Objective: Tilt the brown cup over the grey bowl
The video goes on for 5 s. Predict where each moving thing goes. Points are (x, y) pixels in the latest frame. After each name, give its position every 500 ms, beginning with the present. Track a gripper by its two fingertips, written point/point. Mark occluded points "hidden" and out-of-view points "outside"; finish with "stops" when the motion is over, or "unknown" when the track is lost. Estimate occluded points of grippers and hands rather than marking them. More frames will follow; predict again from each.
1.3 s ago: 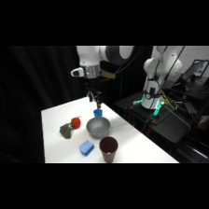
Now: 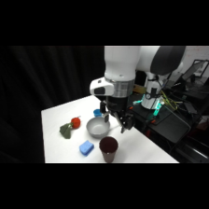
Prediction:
brown cup: (109, 149) (109, 149) (109, 149) (111, 148) (109, 147) (103, 130) (99, 115) (98, 108) (96, 102) (91, 100) (84, 100)
gripper: (107, 121)/(122, 131) (108, 136)/(126, 147) (109, 144)/(125, 154) (115, 150)/(124, 155) (117, 152)/(118, 153) (109, 131)/(110, 132) (103, 105)/(104, 105) (104, 96)/(105, 95) (101, 95)/(101, 94) (92, 91)/(93, 90) (87, 95)/(87, 94)

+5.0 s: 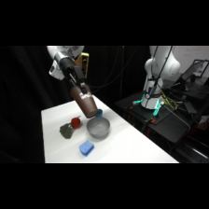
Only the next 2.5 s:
brown cup: (84, 100) (91, 117) (98, 126) (101, 130) (103, 134) (105, 138)
gripper: (87, 95)/(87, 94) (95, 114)/(96, 114) (103, 127)/(104, 128) (105, 132)/(106, 132) (105, 138)/(106, 139) (110, 142)/(111, 143)

